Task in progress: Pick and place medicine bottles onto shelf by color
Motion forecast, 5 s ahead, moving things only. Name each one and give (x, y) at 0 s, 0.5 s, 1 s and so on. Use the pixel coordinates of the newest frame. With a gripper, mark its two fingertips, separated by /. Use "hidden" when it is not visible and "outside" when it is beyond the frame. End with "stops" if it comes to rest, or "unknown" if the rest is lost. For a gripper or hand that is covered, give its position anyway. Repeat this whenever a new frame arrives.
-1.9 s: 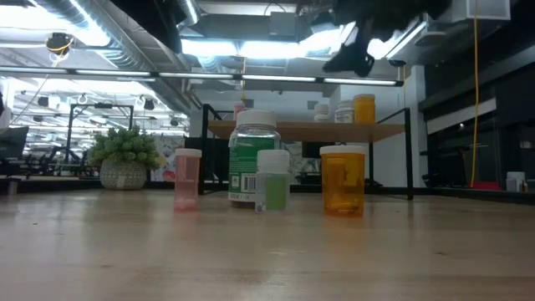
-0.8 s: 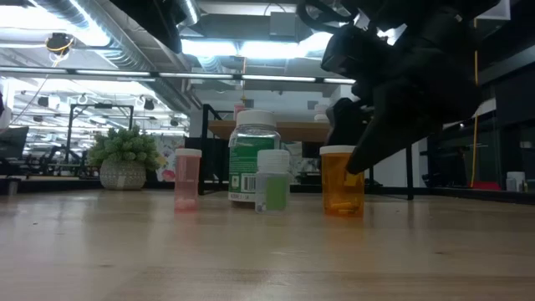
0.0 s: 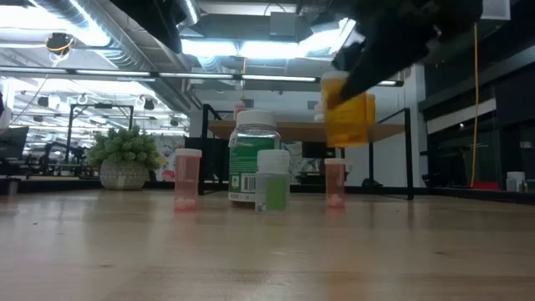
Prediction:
orange pill bottle: (344, 109) (317, 75) (310, 100) (305, 106) (300, 107) stops
robot's left gripper: (181, 50)/(170, 42) (181, 50)/(170, 42) (181, 50)/(170, 42) (181, 50)/(170, 42) (181, 50)/(170, 42) (181, 50)/(170, 41) (181, 50)/(170, 42) (181, 50)/(171, 42) (195, 48)/(186, 38) (197, 95)/(183, 90) (193, 101)/(178, 99)
robot's right gripper: (341, 98)/(327, 107) (303, 65)/(308, 67) (300, 93)/(307, 97) (294, 103)/(301, 106) (287, 94)/(297, 98) (300, 60)/(305, 72) (336, 124)/(327, 133) (334, 158)/(328, 164) (333, 166)/(329, 169) (335, 179)/(331, 180) (328, 184)/(326, 184)

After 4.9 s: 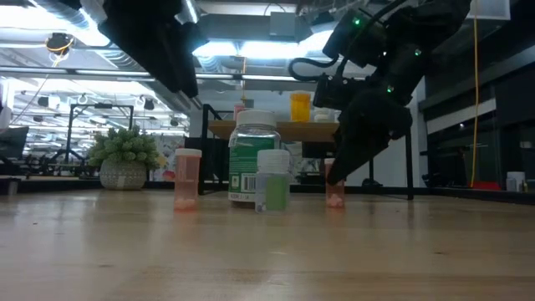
pink pill bottle: (335, 183) (327, 154) (327, 112) (328, 95) (330, 110) stops
pink pill bottle: (186, 180) (186, 180) (186, 180) (186, 180) (186, 180) (186, 180) (186, 180) (186, 180) (186, 180) (186, 180) (182, 142)
robot's left gripper: (194, 96)/(180, 92) (193, 115)/(179, 114) (187, 117)/(173, 117) (190, 117)/(176, 117) (190, 117)/(176, 117) (190, 116)/(177, 117) (190, 116)/(177, 116) (189, 142)/(176, 142) (196, 152)/(185, 152) (199, 174)/(190, 176) (188, 154)/(184, 154)
robot's right gripper: (328, 184)/(325, 184) (320, 153)/(320, 155) (318, 74)/(320, 74) (323, 93)/(326, 94) (323, 112)/(327, 114) (324, 103)/(328, 105) (318, 67)/(323, 71) outside/(337, 7) outside outside outside

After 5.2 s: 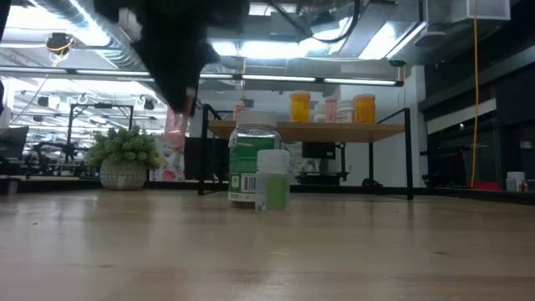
pink pill bottle: (178, 118) (230, 74) (253, 64) (239, 96) (232, 111) (228, 113) stops
robot's left gripper: (189, 115)/(183, 114) (237, 51)/(234, 50) (257, 61)/(258, 60) (242, 94)/(244, 93) (233, 109)/(236, 108) (229, 110)/(232, 109) (228, 110)/(230, 109) (229, 112)/(231, 111) (229, 112)/(231, 111) (231, 116)/(233, 115) (234, 119)/(236, 117)
robot's right gripper: outside (428, 34)/(429, 45) (396, 74)/(394, 87) (390, 82)/(387, 96) (396, 78)/(393, 93) stops

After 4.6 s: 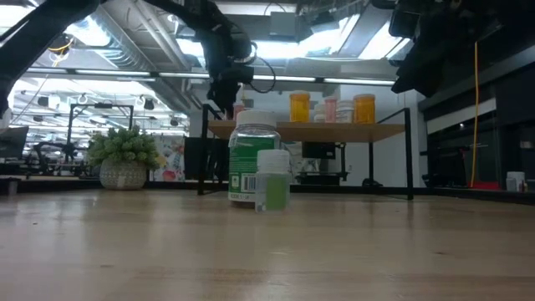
robot's left gripper: (231, 118)/(233, 117) (234, 119)/(236, 118) (237, 117)/(241, 116) (248, 97)/(251, 96) (233, 54)/(233, 48) (197, 36)/(193, 25) (127, 16)/(118, 2) (143, 52)/(137, 40) (142, 88)/(133, 78) (139, 111)/(130, 103) (137, 134)/(129, 127)
robot's right gripper: (398, 76)/(394, 92) (400, 78)/(395, 93) (404, 82)/(399, 97) (404, 81)/(399, 96) (360, 69)/(348, 81) (296, 99)/(287, 104) (268, 104)/(266, 113) (266, 100)/(265, 111) (267, 105)/(270, 122) (269, 161)/(272, 163) (265, 182)/(269, 180)

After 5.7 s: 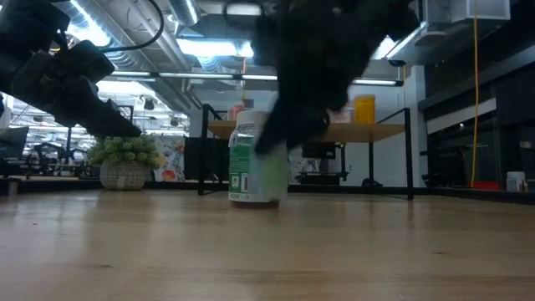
small clear bottle with light green label: (270, 166) (237, 26) (269, 78) (274, 98) (279, 109) (274, 113) stops
robot's right gripper: (257, 156)/(261, 164) (231, 19)/(236, 25) (263, 72)/(269, 76) (267, 97)/(273, 100) (273, 105)/(279, 109) (268, 110)/(276, 114) (257, 98)/(270, 106) (233, 6)/(237, 31) (250, 63)/(246, 84) (251, 112)/(253, 124) (241, 102)/(244, 114)

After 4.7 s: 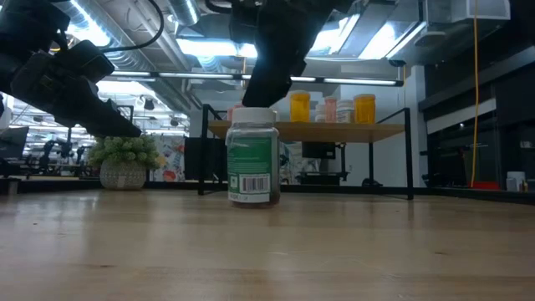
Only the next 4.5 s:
large vitamin bottle with green label: (253, 158) (256, 160) (256, 160) (251, 154) (239, 105) (251, 78) (259, 92) stops
robot's right gripper: (247, 108)/(249, 121) (243, 102)/(246, 115) (256, 122)/(259, 127) (254, 130)/(259, 135) (231, 74)/(242, 79) (250, 56)/(261, 62) (260, 71)/(270, 78) (257, 69)/(270, 78) (255, 8)/(267, 23) (291, 40)/(296, 52)

